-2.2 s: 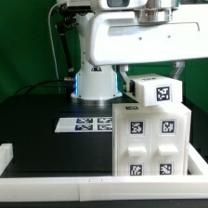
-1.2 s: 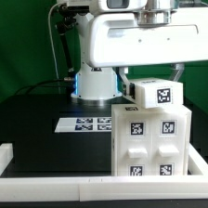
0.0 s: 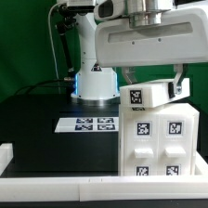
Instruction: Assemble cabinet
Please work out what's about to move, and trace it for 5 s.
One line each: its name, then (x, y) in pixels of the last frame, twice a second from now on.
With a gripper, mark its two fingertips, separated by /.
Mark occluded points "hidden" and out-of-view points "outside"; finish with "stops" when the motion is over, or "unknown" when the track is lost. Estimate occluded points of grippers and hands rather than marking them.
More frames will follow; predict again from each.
white cabinet top block: (155, 93) (161, 93) (166, 93) (168, 93) stops
white cabinet body with doors: (158, 145) (161, 145) (165, 145) stops
gripper: (139, 94)/(171, 95) (146, 94)/(170, 96) (155, 93)/(167, 97) (160, 93)/(164, 98) (162, 79)/(172, 83) (164, 71)/(177, 72) (152, 74)/(194, 68) (147, 76)/(198, 67) (150, 76)/(198, 69) (155, 81)/(184, 74) (162, 81)/(175, 75)

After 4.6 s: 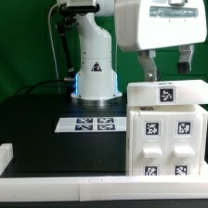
gripper: (156, 81)/(182, 74) (166, 83)/(173, 77) (167, 96)/(167, 88) (165, 97)/(167, 91) (157, 97)/(172, 91) (151, 96)/(182, 92) (149, 95)/(184, 93) (149, 94)/(183, 94) (155, 94)/(179, 95) (161, 93)/(173, 96) (166, 93)/(167, 98)

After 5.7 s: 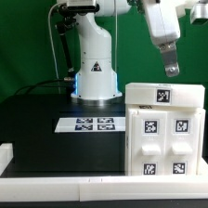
gripper: (171, 74)/(174, 76) (165, 80)/(192, 80) (156, 83)/(202, 78) (152, 81)/(204, 75) (157, 82)/(198, 75) (165, 84)/(183, 78) (163, 94)/(173, 86) (162, 98)/(170, 92) (157, 98)/(174, 92) (150, 97)/(181, 93) (148, 97)/(183, 94)

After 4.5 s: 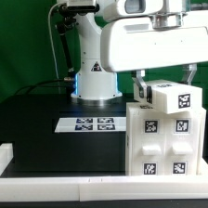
gripper: (150, 97)/(181, 93) (148, 97)/(183, 94) (150, 94)/(183, 93) (153, 94)/(177, 95) (159, 94)/(169, 98) (163, 93)/(164, 98) (163, 86)/(171, 89) (162, 82)/(175, 83) (150, 86)/(197, 80) (147, 88)/(198, 78) (148, 87)/(192, 77)

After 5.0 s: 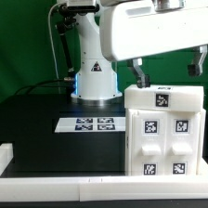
gripper: (148, 87)/(192, 77) (147, 89)/(182, 79) (159, 91)/(170, 82) (158, 100)/(169, 90) (156, 102)/(166, 92) (152, 101)/(167, 93) (146, 100)/(176, 96) (147, 98)/(182, 97) (150, 97)/(183, 97) (157, 95)/(179, 99) (167, 94)/(178, 99)

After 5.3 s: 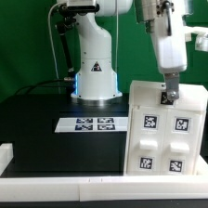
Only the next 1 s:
white cabinet top block: (168, 96) (167, 93) (152, 96)
white cabinet body with doors: (165, 141) (161, 139) (151, 141)
gripper: (172, 93)/(174, 99) (175, 91)/(171, 97) (178, 83)/(174, 90)

